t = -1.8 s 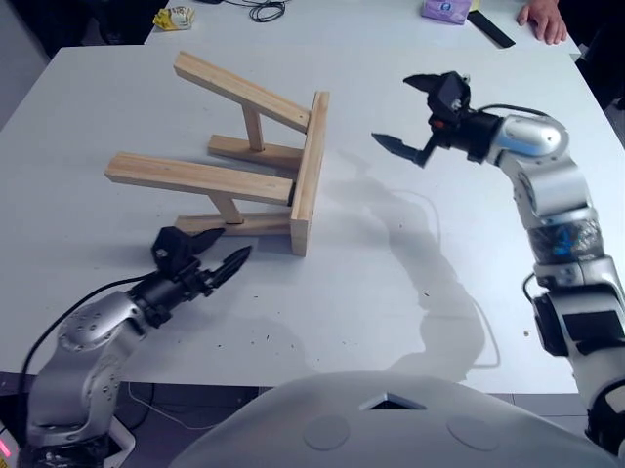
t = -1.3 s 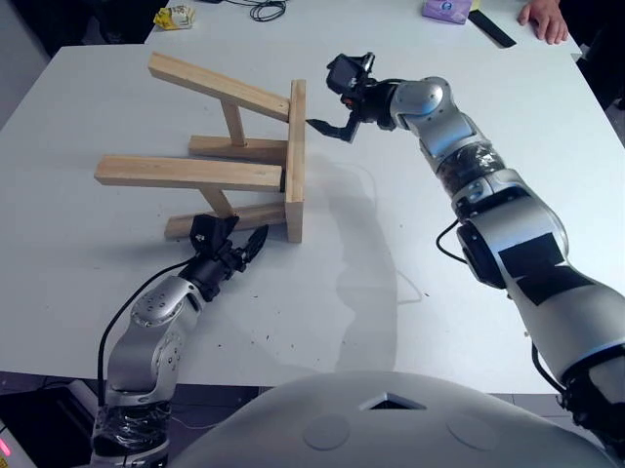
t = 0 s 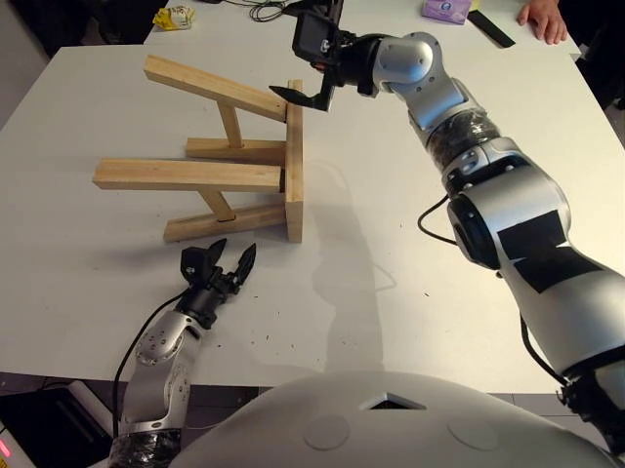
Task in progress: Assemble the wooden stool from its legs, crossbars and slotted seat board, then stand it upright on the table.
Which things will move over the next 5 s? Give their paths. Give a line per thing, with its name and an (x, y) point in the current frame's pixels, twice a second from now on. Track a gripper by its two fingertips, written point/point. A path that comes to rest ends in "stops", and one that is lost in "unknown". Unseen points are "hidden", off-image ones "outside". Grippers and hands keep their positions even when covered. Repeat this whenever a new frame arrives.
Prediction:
wooden stool: (225, 157) (239, 151) (265, 184) (291, 205) (321, 195) (341, 177) (337, 171) (337, 171) (336, 169) (333, 166) (337, 172)
left gripper: (227, 238)/(256, 243) (215, 236)/(243, 240) (201, 225)/(232, 227) (235, 251)/(262, 260) (296, 250)/(322, 266) (362, 215)/(390, 237) (311, 259)/(332, 283) (217, 220)/(242, 235) (192, 186)/(218, 196) (228, 191)/(249, 206) (251, 206)/(269, 224)
right gripper: (281, 10)/(269, 87) (301, 51)/(304, 121) (322, 123)/(337, 180) (360, 118)/(356, 169) (406, 107)/(381, 150) (441, 115)/(407, 149) (481, 149)/(442, 171) (475, 169)/(439, 190) (458, 188)/(425, 212) (439, 197)/(408, 225) (432, 206)/(404, 238)

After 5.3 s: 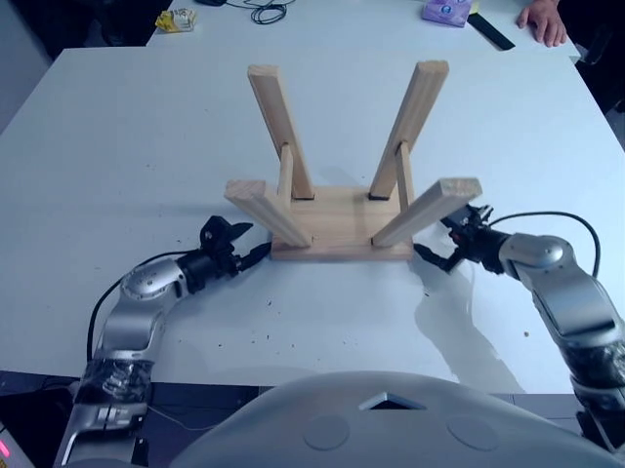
wooden stool: (345, 183) (342, 187) (340, 189) (340, 189) (340, 189) (340, 189) (340, 190) (341, 191) (342, 197) (346, 201) (351, 198)
left gripper: (253, 224)/(272, 243) (231, 230)/(244, 238) (217, 234)/(225, 234) (237, 236)/(243, 237) (257, 238)/(261, 239) (261, 242)/(265, 244) (262, 246)/(266, 248) (265, 249)/(268, 252) (264, 265)/(267, 269) (259, 273)/(262, 277) (251, 257)/(254, 262)
right gripper: (437, 212)/(413, 245) (441, 213)/(420, 236) (442, 217)/(425, 231) (429, 231)/(418, 239) (416, 244)/(411, 248) (415, 246)/(412, 249) (416, 245)/(413, 248) (414, 246)/(411, 249) (423, 252)/(420, 255) (435, 258)/(433, 263) (441, 263)/(439, 271)

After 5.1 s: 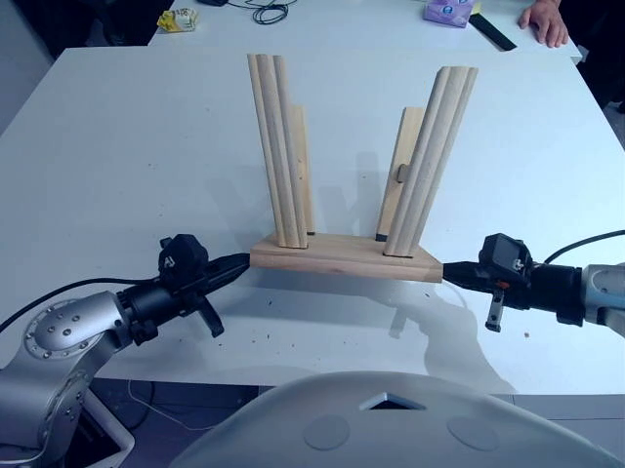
wooden stool: (352, 197) (352, 194) (350, 192) (345, 194) (342, 195) (342, 195) (343, 193) (343, 192) (341, 190) (349, 188) (369, 148)
left gripper: (249, 254)/(252, 258) (252, 239)/(255, 243) (253, 230)/(257, 235) (248, 247)/(255, 256) (240, 259)/(252, 282) (246, 233)/(260, 264) (264, 233)/(279, 261) (270, 241)/(282, 263) (269, 238)/(279, 254) (266, 234)/(276, 252) (252, 177)/(260, 189)
right gripper: (442, 264)/(440, 272) (442, 251)/(439, 259) (442, 241)/(438, 249) (438, 242)/(435, 255) (434, 251)/(433, 277) (421, 246)/(412, 278) (409, 238)/(399, 270) (406, 247)/(397, 269) (406, 249)/(396, 268) (416, 246)/(407, 267) (445, 216)/(434, 233)

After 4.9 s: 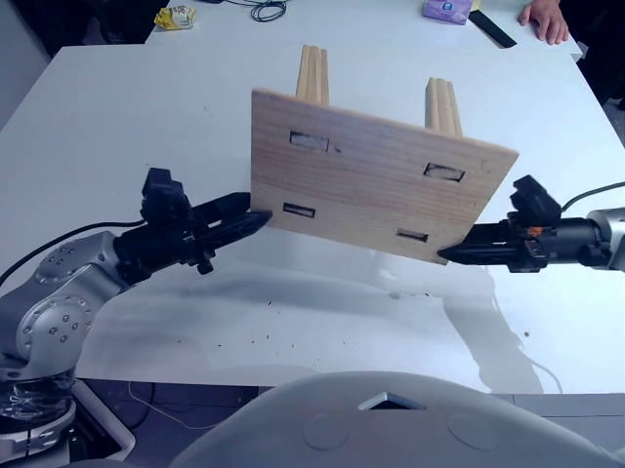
wooden stool: (376, 161) (341, 95) (316, 74) (342, 80) (391, 82) (382, 86) (386, 87) stops
left gripper: (262, 195)/(272, 213) (214, 106)/(211, 96) (196, 85)/(186, 65) (180, 79)/(150, 57) (150, 37)/(99, 23) (129, 15)/(106, 8) (132, 30)/(145, 21) (158, 7)/(189, 5) outside outside outside
right gripper: (448, 230)/(436, 253) (432, 160)/(423, 155) (410, 115)/(402, 91) (422, 95)/(420, 65) (439, 92)/(444, 57) (413, 102)/(405, 71) (476, 95)/(446, 115) (503, 26)/(450, 32) outside outside outside

